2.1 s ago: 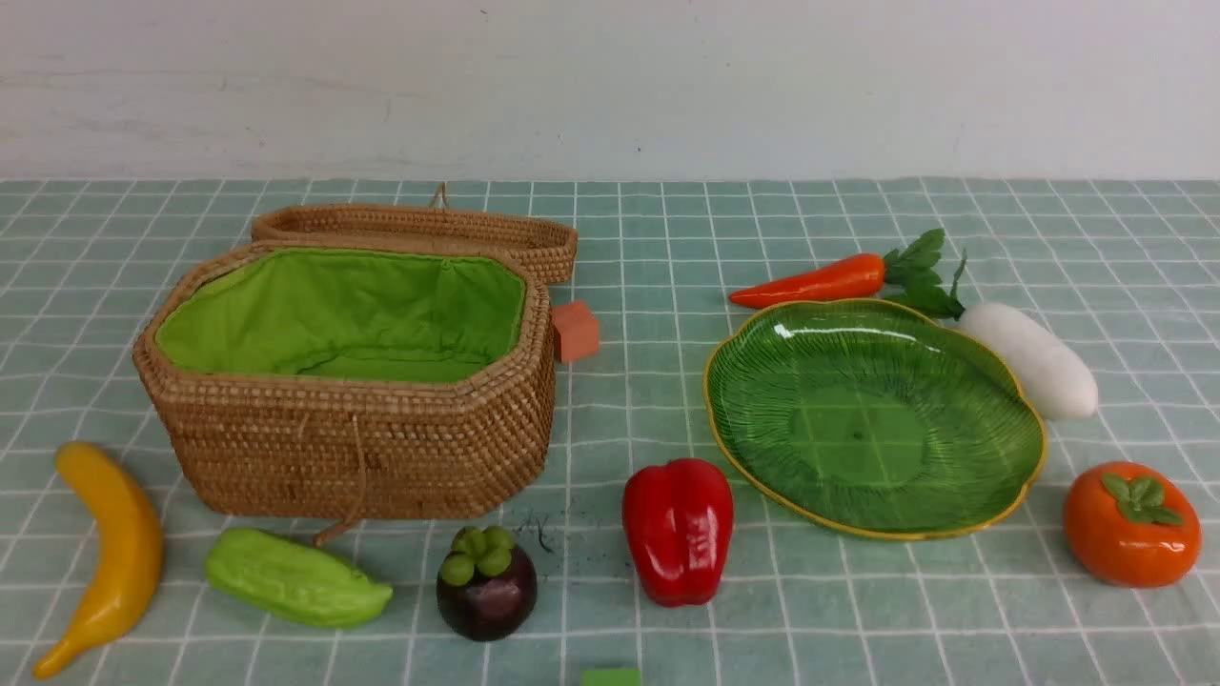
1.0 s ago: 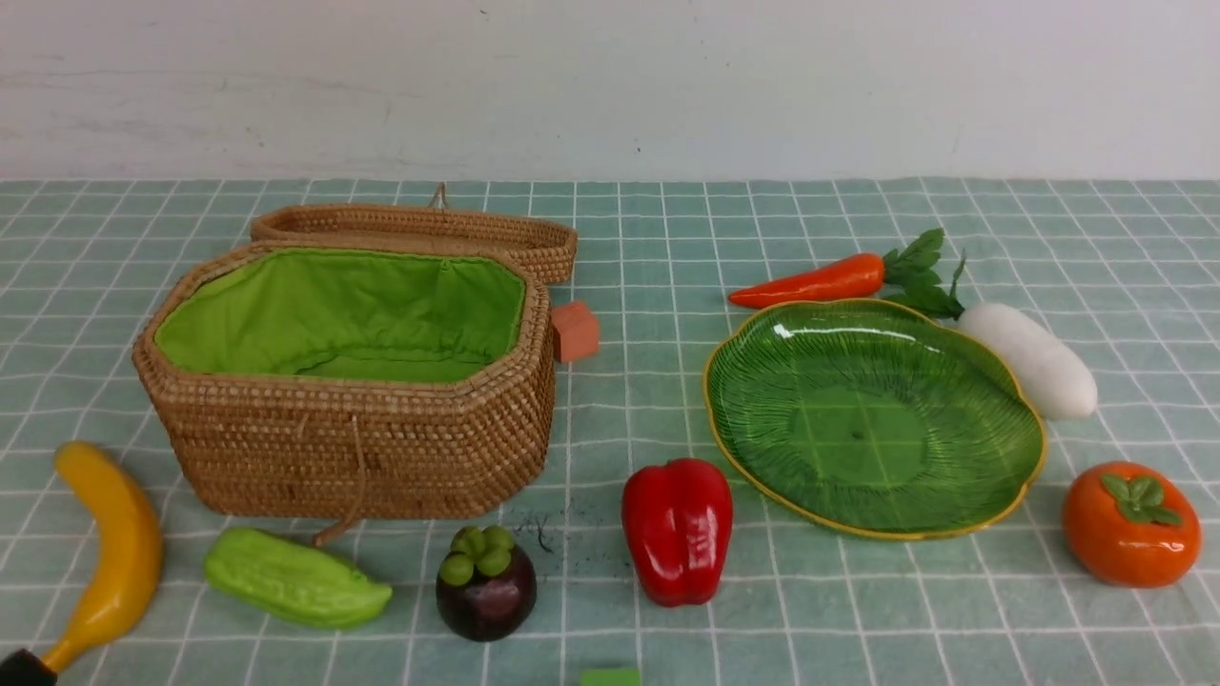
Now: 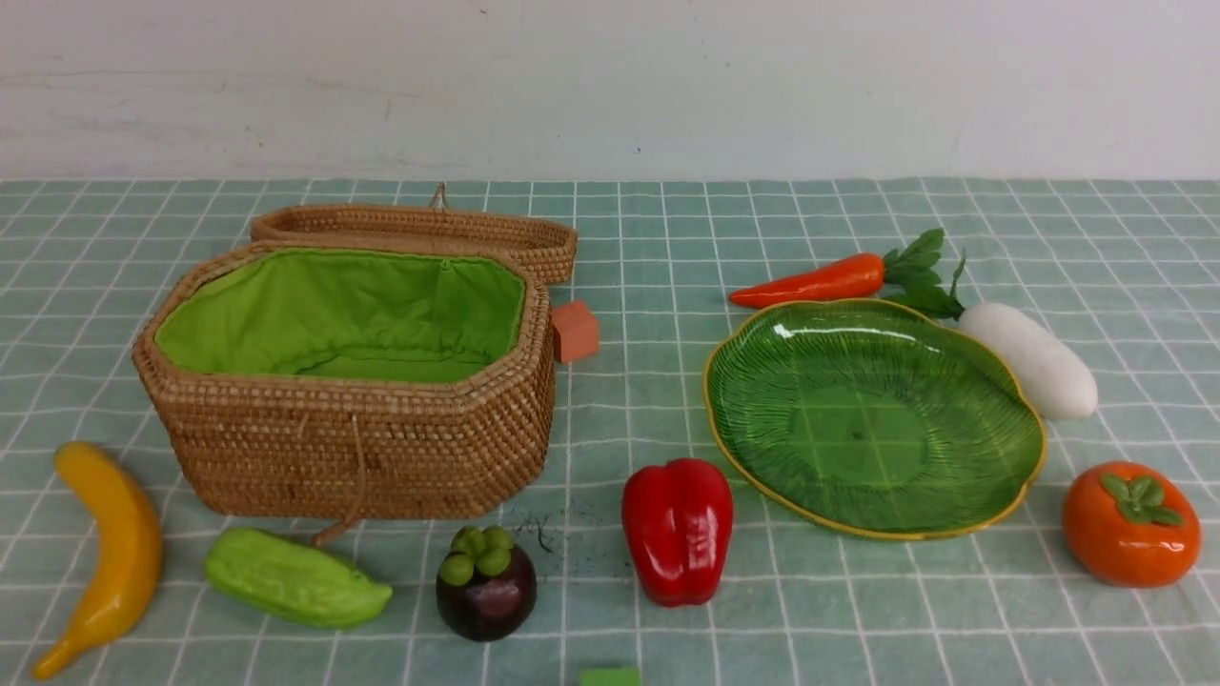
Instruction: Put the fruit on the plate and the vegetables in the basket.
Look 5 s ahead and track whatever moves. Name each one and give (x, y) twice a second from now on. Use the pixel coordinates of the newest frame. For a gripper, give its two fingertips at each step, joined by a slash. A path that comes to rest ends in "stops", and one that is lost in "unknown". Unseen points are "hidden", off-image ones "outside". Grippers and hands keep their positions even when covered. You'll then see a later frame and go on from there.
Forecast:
yellow banana: (116, 556) (116, 556) (116, 556) (116, 556) (115, 558) (111, 568) (118, 396) (721, 328) (776, 371) (831, 415) (875, 450)
robot's left gripper: outside (110, 632)/(110, 632) (69, 612)/(69, 612) (55, 606)/(57, 605) (58, 572)/(164, 551) (94, 605)/(149, 594) (114, 439)/(178, 434) (702, 343)/(744, 378) (834, 432)/(867, 461) (832, 386)/(910, 447) (546, 405)/(546, 405)

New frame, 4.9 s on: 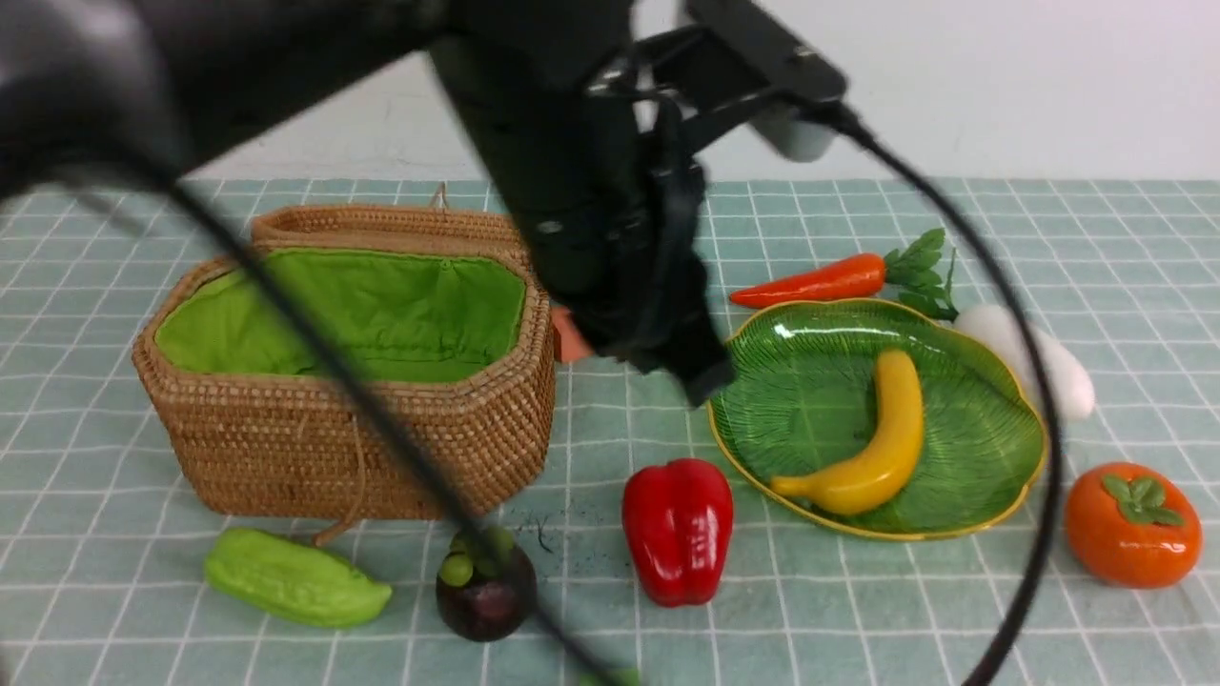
light green gourd: (297, 579) (297, 579) (297, 579) (296, 579) (273, 580) (242, 581) (268, 544) (315, 368) (378, 322) hidden hidden
robot's left gripper: (645, 336)/(659, 354) (321, 529)/(337, 588) (338, 565)/(305, 656) (364, 553)/(327, 639) (349, 602)/(322, 655) (333, 596)/(316, 644) (387, 593)/(385, 647) (389, 201)/(411, 254) (394, 239)/(427, 314) (430, 341)/(473, 362) (448, 565)/(515, 583)

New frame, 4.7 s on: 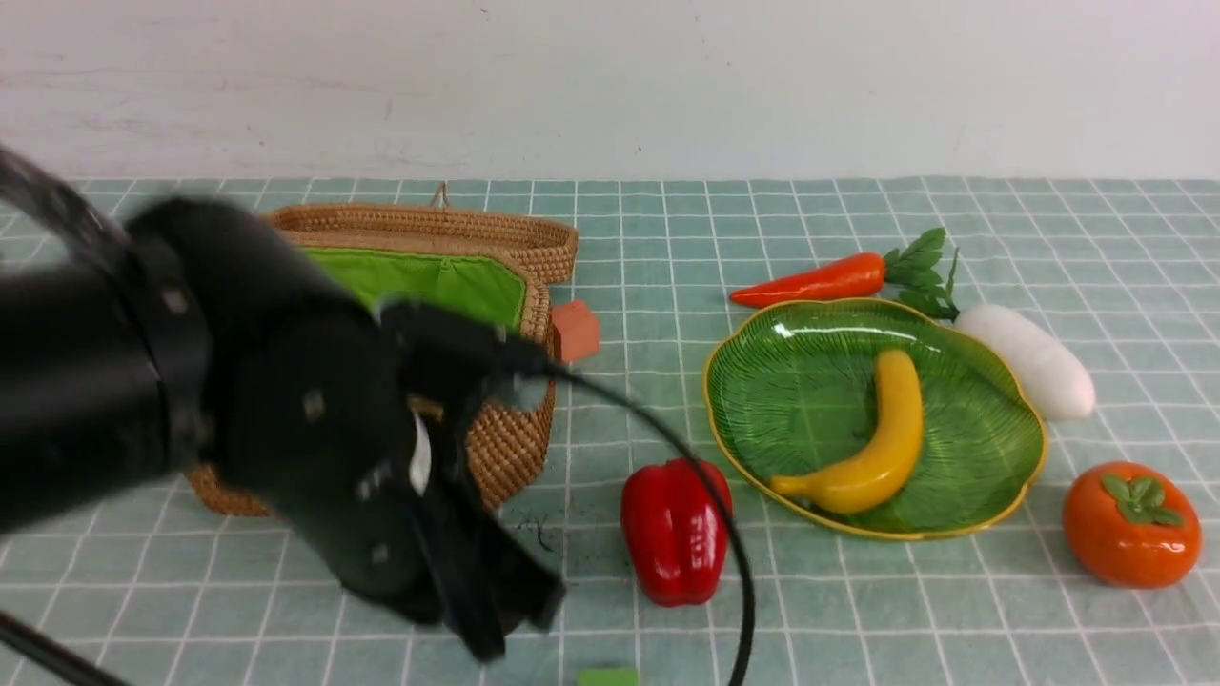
purple mangosteen: hidden (482, 587) (579, 528) (740, 430) (804, 394) (803, 400) stops
robot's left gripper: (450, 585)/(455, 587) (430, 551)/(539, 574) (449, 562)/(532, 577) (606, 442)/(699, 482) (772, 332)/(844, 364) (756, 350)/(842, 387) (722, 296)/(745, 303) (631, 549)/(683, 569) (626, 562)/(733, 567) (639, 569)/(734, 574) (632, 553)/(716, 558)

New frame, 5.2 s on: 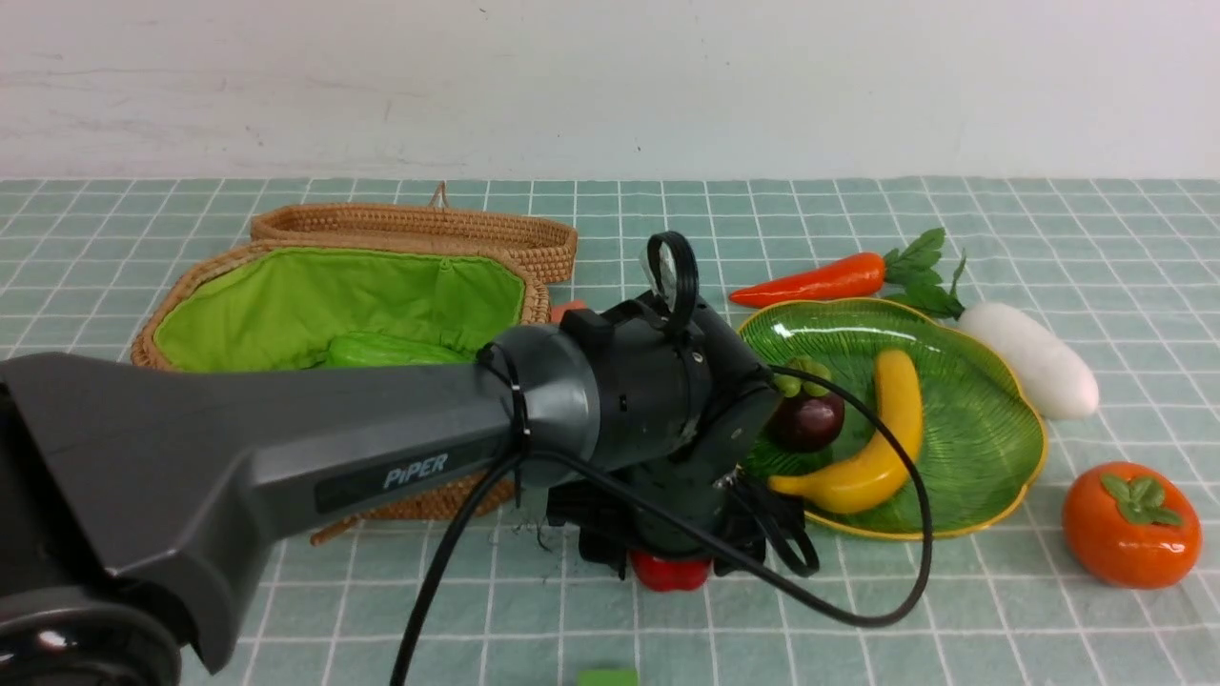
red bell pepper: (671, 518) (652, 501) (423, 219) (379, 311) (357, 378) (362, 396) stops
orange persimmon: (1132, 524) (1132, 524) (1132, 524) (1132, 524) (1132, 524) (1132, 524) (1132, 524) (1122, 521) (1105, 515) (1089, 510) (1112, 521)
robot's left gripper: (631, 554)/(715, 559) (607, 527)/(700, 540) (314, 231)/(382, 302) (256, 277)/(290, 347) (259, 246)/(315, 326) (353, 191)/(353, 191) (261, 599)/(261, 599) (216, 640)/(216, 640) (217, 640)/(217, 640) (220, 640)/(220, 640) (222, 627)/(222, 627)
robot's right gripper: outside outside outside outside outside (1174, 504)/(1214, 490) outside (1126, 508)/outside (1091, 500)/(1165, 536) (1066, 496)/(1135, 524) (1058, 503)/(1124, 524)

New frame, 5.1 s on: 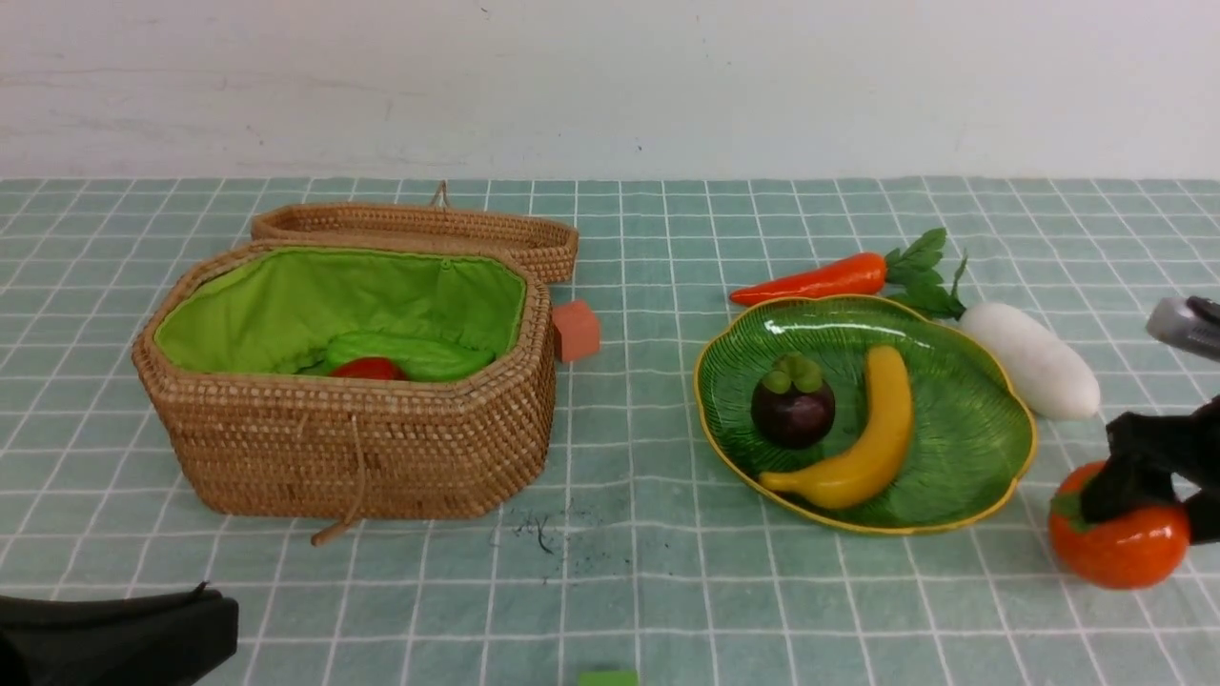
orange persimmon: (1119, 524) (1005, 397) (958, 433) (962, 445) stops
white radish with leaves: (1018, 353) (1018, 353) (1018, 353) (1023, 353) (1036, 355) (1074, 336) (668, 167) (403, 269) (382, 315) (407, 327) (416, 332)
robot's left gripper: (223, 623)/(223, 623) (226, 542)/(226, 542) (234, 537)/(234, 537) (234, 530)/(234, 530) (234, 530)/(235, 530) (223, 556)/(224, 557) (42, 480)/(44, 480) (10, 454)/(12, 454) (26, 433)/(27, 433) stops
robot's right gripper: (1083, 508)/(1154, 529) (950, 408)/(1016, 413) (976, 333)/(1061, 325) (1019, 316)/(1080, 308) (988, 334)/(1050, 332) (1012, 362)/(1071, 361) (638, 127)/(683, 104) (285, 267)/(348, 212) (393, 243)/(444, 207) (956, 229)/(967, 225) (874, 252)/(903, 212)

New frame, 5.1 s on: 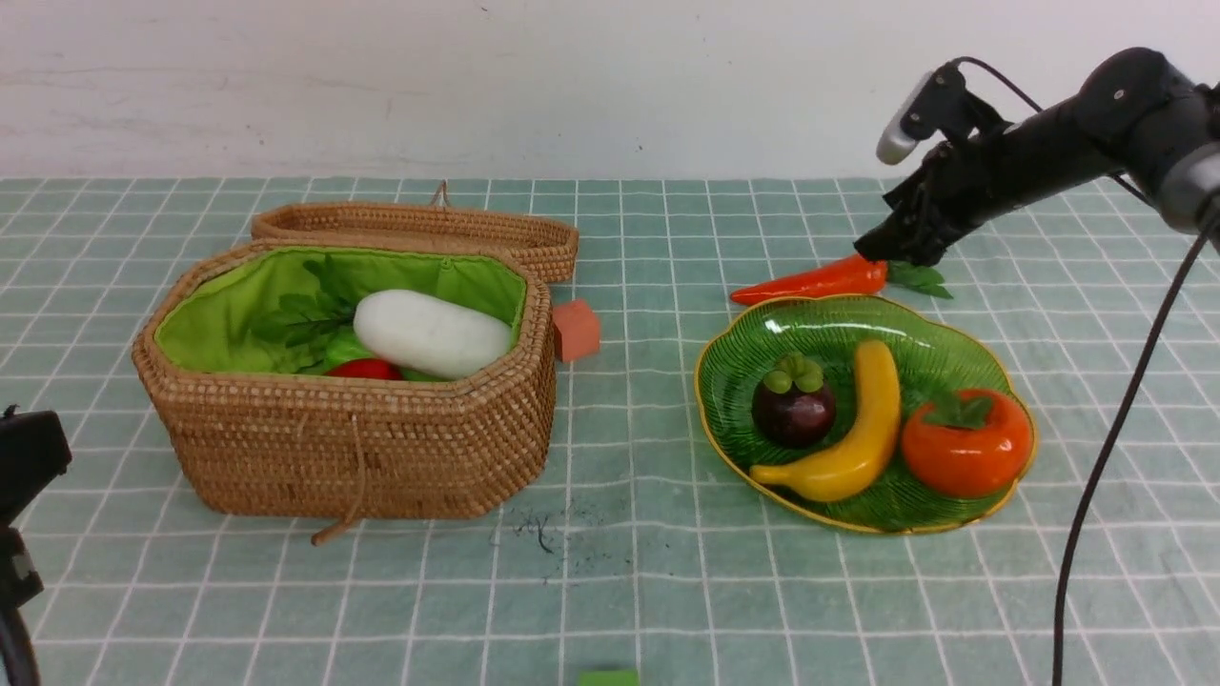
orange carrot with leaves: (839, 278) (839, 278) (833, 274) (831, 272) (867, 208) (715, 84) (511, 217) (345, 330) (328, 356) stops
robot's left gripper: (43, 436)/(47, 436) (54, 439)/(59, 439) (54, 438)/(59, 438) (53, 437)/(58, 437) (62, 421)/(69, 421) outside outside outside outside outside outside
robot's right gripper: (864, 251)/(891, 209) (849, 287)/(871, 243) (858, 300)/(873, 267) (860, 299)/(871, 267) (893, 234)/(913, 209) (721, 115)/(751, 105) (378, 286)/(412, 259) (382, 322)/(437, 267) (567, 48)/(597, 33) (1044, 326)/(1044, 326) (1144, 495)/(1147, 494)

